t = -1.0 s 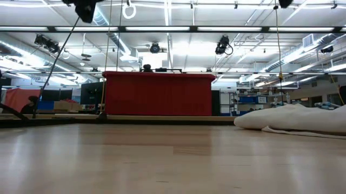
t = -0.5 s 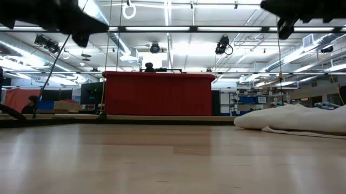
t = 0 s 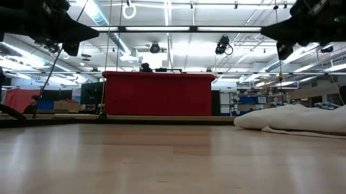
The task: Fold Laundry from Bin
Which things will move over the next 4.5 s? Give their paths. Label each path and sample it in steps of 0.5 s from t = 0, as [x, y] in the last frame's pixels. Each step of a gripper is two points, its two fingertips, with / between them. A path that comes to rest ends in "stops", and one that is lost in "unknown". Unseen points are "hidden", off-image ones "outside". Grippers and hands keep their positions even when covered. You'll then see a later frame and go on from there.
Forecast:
robot's left gripper: [100, 33]/[100, 33] [96, 52]/[96, 52] [91, 53]/[91, 52] [91, 53]/[91, 53] [86, 45]/[86, 45] [81, 45]/[81, 45] stops
robot's right gripper: [261, 31]/[261, 31] [270, 37]/[270, 37] [272, 50]/[272, 50] [273, 54]/[273, 54] stops

